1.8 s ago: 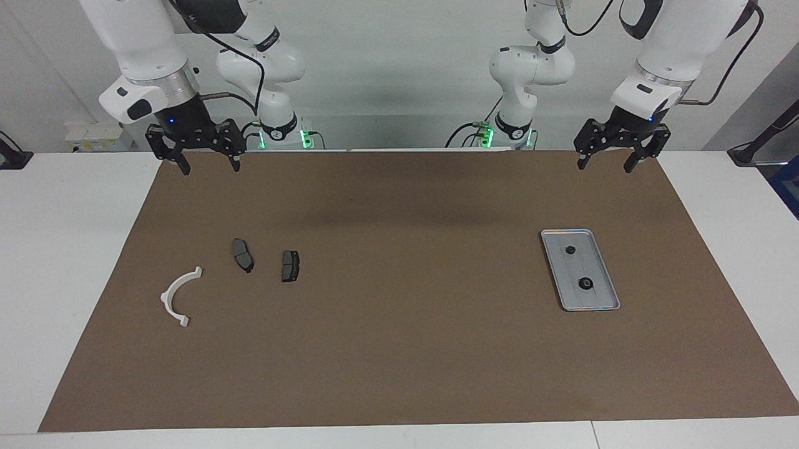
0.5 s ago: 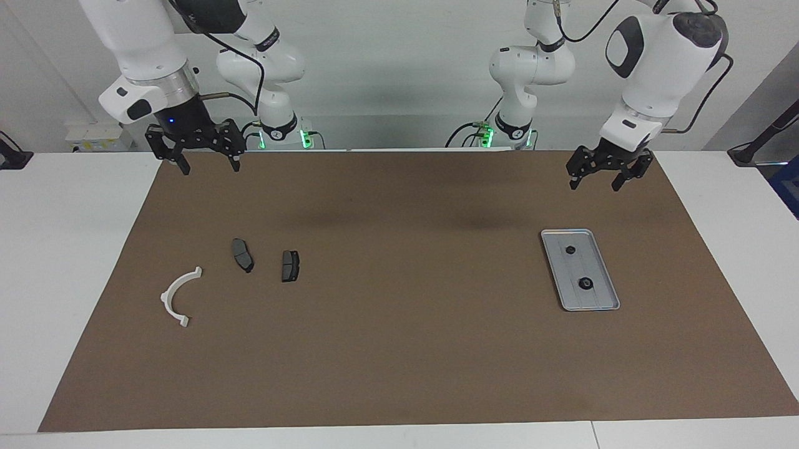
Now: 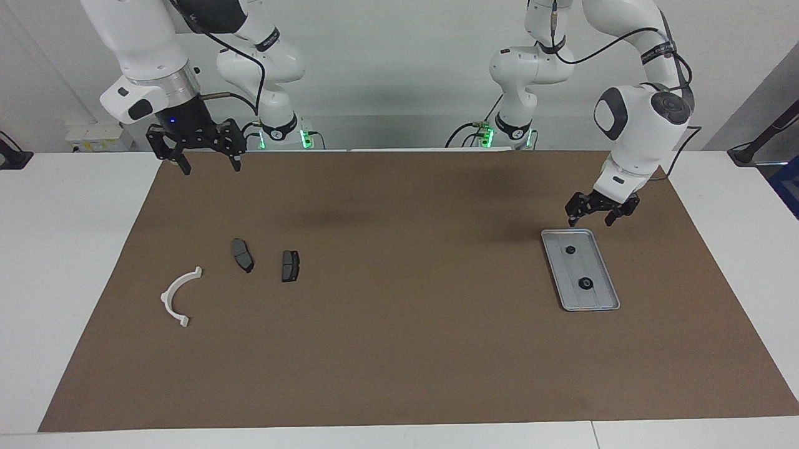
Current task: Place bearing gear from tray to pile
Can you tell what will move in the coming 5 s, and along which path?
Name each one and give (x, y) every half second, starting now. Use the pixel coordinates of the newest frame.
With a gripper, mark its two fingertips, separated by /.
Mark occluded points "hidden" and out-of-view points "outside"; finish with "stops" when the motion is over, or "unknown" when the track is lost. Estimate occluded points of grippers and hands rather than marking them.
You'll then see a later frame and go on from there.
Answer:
small black bearing gear: (571, 249) (571, 249) (571, 249) (571, 249) (571, 249) (571, 249) (575, 248) (528, 242) (446, 238) (431, 252) (426, 258)
robot's left gripper: (573, 225)/(607, 224) (568, 239)/(600, 237) (561, 245)/(593, 243) (557, 248)/(588, 247) (557, 252)/(586, 250) (566, 254)/(574, 254) (575, 252)/(583, 251) (535, 244)/(544, 243) (445, 239)/(454, 237) (424, 262)/(432, 259) (423, 262)/(431, 260)
robot's right gripper: (190, 172)/(236, 168) (190, 172)/(236, 168) (189, 172)/(236, 168) (188, 172)/(235, 168) (187, 172)/(234, 169) (190, 173)/(235, 171) (199, 193)/(243, 192) (211, 215)/(252, 215) (225, 243)/(265, 242) (229, 250)/(268, 250) (229, 250)/(268, 250)

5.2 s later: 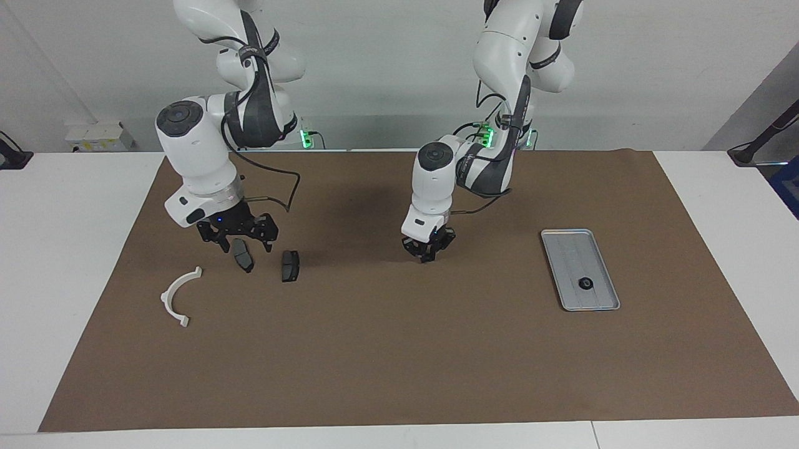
robot's left gripper: (422, 262)/(430, 260) (422, 263)/(430, 261) (421, 264)/(444, 257) (524, 252)/(560, 245) (603, 260)/(639, 258) (584, 280)/(618, 279) (573, 283)/(606, 282) (572, 283)/(603, 282) (580, 286)/(592, 285) (595, 280)/(608, 279) (594, 274)/(607, 273)
robot's right gripper: (229, 250)/(268, 250) (229, 250)/(267, 250) (229, 250)/(267, 250) (244, 247)/(282, 249) (319, 225)/(354, 232) (361, 212)/(395, 220) (382, 224)/(415, 233) (396, 239)/(427, 250) (408, 246)/(439, 258) (410, 252)/(440, 263) (414, 256)/(435, 264)

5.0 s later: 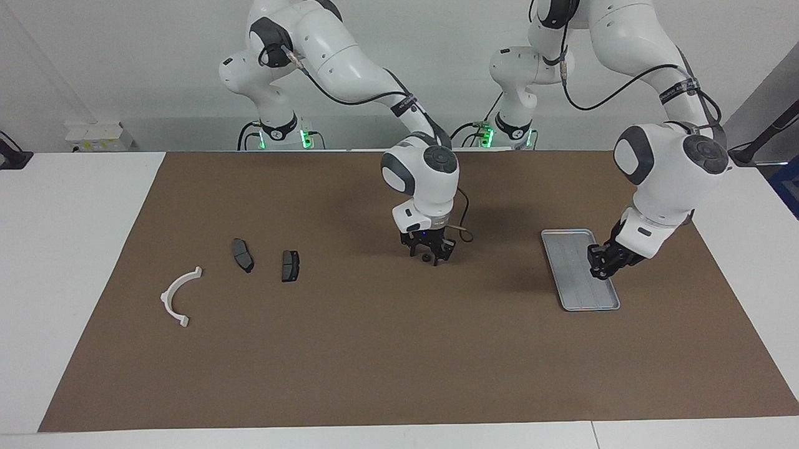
small black bearing gear: (426, 258) (425, 258) (420, 260) (375, 260) (295, 255) (236, 271) (221, 291) (223, 305) stops
larger black bearing gear: (598, 273) (588, 275) (585, 278) (584, 278) (583, 278) (571, 278) (508, 270) (449, 256) (427, 260) stops
robot's left gripper: (596, 274)/(609, 273) (586, 276)/(599, 274) (583, 279)/(596, 278) (583, 280)/(596, 278) (581, 281)/(594, 279) (578, 280)/(590, 279) (505, 274)/(518, 271) (438, 254)/(450, 251) (419, 266)/(431, 263) stops
robot's right gripper: (414, 256)/(435, 264) (420, 259)/(428, 262) (418, 260)/(426, 263) (371, 262)/(380, 265) (291, 249)/(302, 249) (227, 270)/(238, 269) (218, 294)/(228, 293) (220, 312)/(230, 311) (219, 313)/(229, 312) (204, 312)/(241, 307) (204, 287)/(245, 281)

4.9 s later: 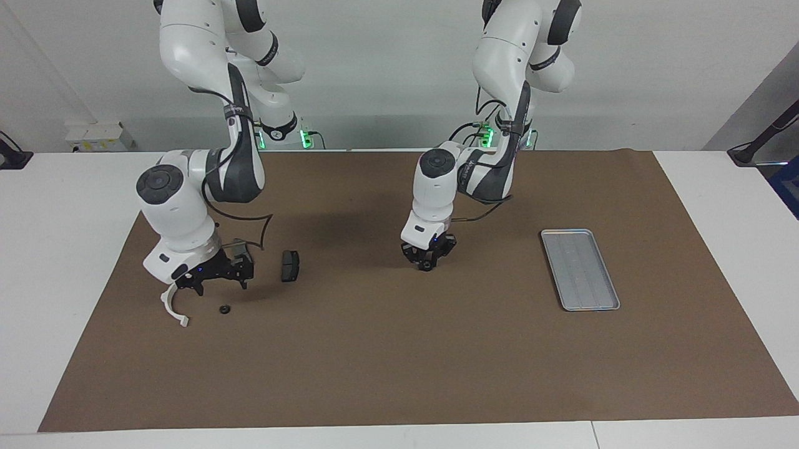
robot's left gripper: (420, 269)/(432, 267) (418, 269)/(441, 263) (497, 262)/(532, 252) (607, 259)/(644, 254) (602, 260)/(639, 256) (600, 262)/(637, 257) (603, 261)/(640, 257) (606, 262)/(643, 257) (605, 262)/(642, 257) (604, 263)/(641, 258) (604, 248)/(642, 244)
robot's right gripper: (203, 293)/(243, 287) (214, 262)/(256, 257) (275, 232)/(315, 236) (360, 210)/(395, 220) (384, 222)/(417, 231) (402, 238)/(434, 247) (408, 250)/(439, 258) (410, 254)/(442, 262) (409, 257)/(440, 265) (414, 260)/(436, 265) (420, 262)/(431, 265)

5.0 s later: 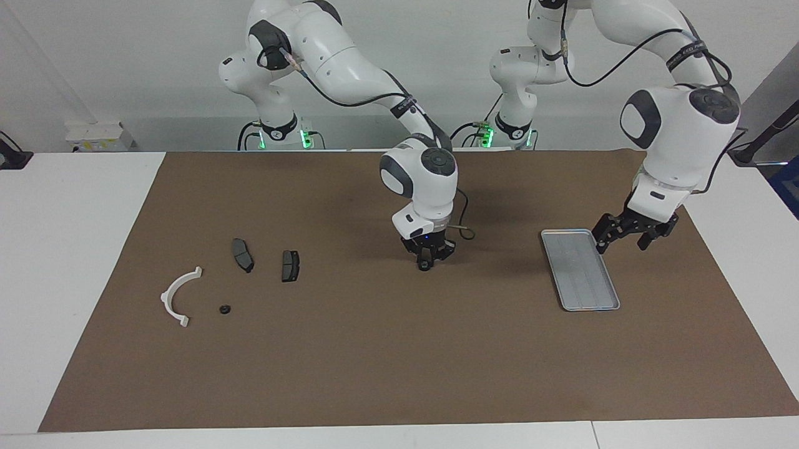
larger black bearing gear: (424, 264) (412, 268) (361, 260) (306, 275) (260, 291) (258, 304) (266, 319) stops
robot's left gripper: (603, 251)/(642, 247) (593, 171)/(632, 169) (583, 170)/(624, 169) stops
robot's right gripper: (420, 262)/(431, 265) (408, 264)/(420, 267) (356, 256)/(370, 259) (288, 253)/(303, 254) (253, 289)/(268, 288) (252, 304)/(266, 303) (259, 317)/(273, 315) (256, 316)/(279, 314) (248, 312)/(285, 309) (238, 305)/(277, 303) (232, 305)/(272, 303)

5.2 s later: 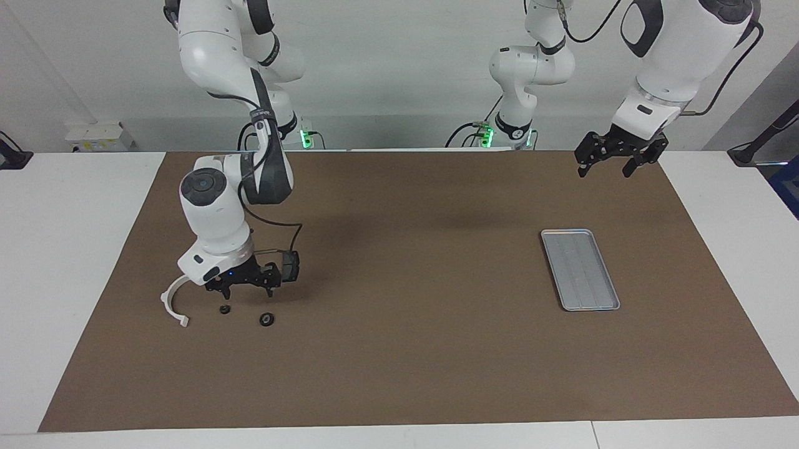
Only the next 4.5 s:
robot's right gripper: (229, 296)/(269, 294) (205, 229)/(249, 229) (208, 161)/(252, 158) (207, 156)/(252, 153) (202, 167)/(247, 165) stops

